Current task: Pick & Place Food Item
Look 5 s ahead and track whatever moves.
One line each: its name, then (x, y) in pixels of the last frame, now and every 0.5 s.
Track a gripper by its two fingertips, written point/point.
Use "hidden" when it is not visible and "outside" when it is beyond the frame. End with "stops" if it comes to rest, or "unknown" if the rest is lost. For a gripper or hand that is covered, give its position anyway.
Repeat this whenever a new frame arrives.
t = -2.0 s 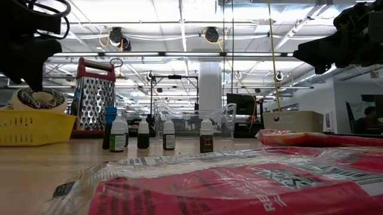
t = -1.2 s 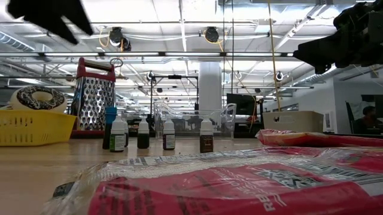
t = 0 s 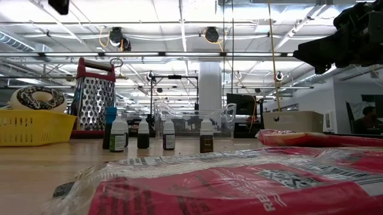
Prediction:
red popcorn packet: (320, 139) (320, 139) (320, 139) (320, 139) (320, 139) (320, 139) (320, 139) (319, 140) (317, 142) (314, 140) (270, 111)
robot's left gripper: outside (76, 17)/outside (69, 28)/(38, 5) (85, 45)/(65, 28) (93, 59)/(79, 43) (95, 61)/(84, 46) stops
robot's right gripper: (299, 61)/(294, 66) (299, 61)/(294, 66) (299, 61)/(294, 66) (298, 63)/(293, 65) (298, 52)/(293, 62) (310, 24)/(300, 38) (288, 68)/(275, 79) (290, 134)/(274, 134) (279, 143)/(269, 145) (270, 144)/(270, 144) (248, 87)/(248, 87)

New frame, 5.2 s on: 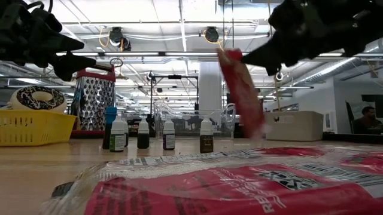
red popcorn packet: (242, 93) (234, 125) (230, 139) (230, 139) (230, 137) (228, 135) (224, 86) (211, 58) (185, 66) (170, 90) (171, 107)
clear plastic bin: (195, 121) (195, 121) (195, 121) (195, 121) (195, 121) (195, 121) (195, 121) (195, 121) (194, 121) (189, 121) (182, 121)
robot's right gripper: (238, 60)/(238, 60) (233, 56)/(233, 56) (248, 106)/(244, 105) (271, 142)/(261, 128) (265, 148)/(257, 138) (259, 140)/(259, 140) (236, 64)/(236, 64) (228, 35)/(228, 35) (201, 51)/(201, 51) (185, 83)/(185, 83) (185, 95)/(185, 95)

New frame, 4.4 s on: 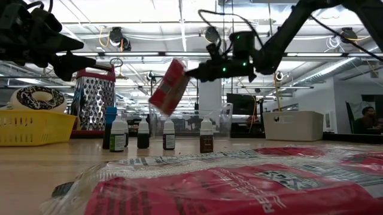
red popcorn packet: (170, 87) (171, 103) (171, 116) (185, 116) (180, 135) (184, 135) (187, 134) stops
clear plastic bin: (191, 121) (183, 121) (177, 121) (178, 121) (178, 121) (183, 120) (188, 120) stops
robot's right gripper: (186, 75)/(186, 75) (185, 93)/(185, 93) (193, 107)/(193, 107) (199, 92)/(202, 91) (207, 103)/(211, 102) (187, 88)/(187, 92) (180, 122)/(184, 120) (179, 114)/(184, 113) (177, 110)/(183, 109) (223, 71)/(222, 74) (380, 52)/(377, 75)

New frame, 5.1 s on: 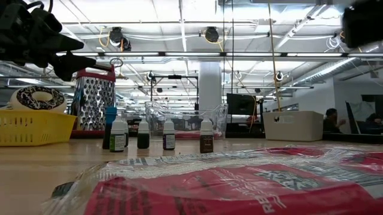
red popcorn packet: (332, 157) (332, 157) (332, 157) (332, 157) (332, 157) (332, 157) (332, 157) (332, 156) (332, 155) (321, 122) (289, 65)
red popcorn packet: (221, 186) (221, 186) (221, 186) (221, 186) (221, 186) (221, 186) (221, 186) (221, 186) (220, 186) (203, 186) (201, 185)
robot's right gripper: outside outside outside outside outside outside outside outside outside (375, 104)/(375, 104) (310, 5)/(310, 5)

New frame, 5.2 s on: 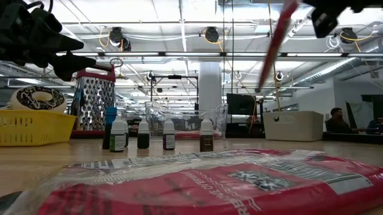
red popcorn packet: (276, 42) (241, 51) (229, 76) (181, 87) (179, 99) (173, 99) (169, 110) (170, 115) (171, 119) (173, 123) (176, 132)
robot's right gripper: outside (245, 20)/(245, 20) (227, 49)/(227, 49) (180, 63)/(180, 63) (175, 74)/(175, 74) (178, 75)/(178, 75) (178, 88)/(178, 88) (186, 98)/(186, 98) (191, 104)/(191, 104) (194, 106)/(195, 106) (194, 104)/(198, 103)

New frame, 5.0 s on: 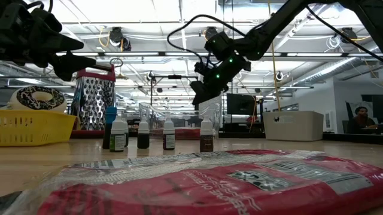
robot's right gripper: (194, 104)/(198, 103) (189, 71)/(193, 71) (184, 36)/(188, 38) outside outside outside/(275, 4) (341, 118)/(277, 116) (306, 173)/(267, 161) (298, 173)/(289, 170) (292, 140)/(292, 140) (314, 36)/(314, 36)

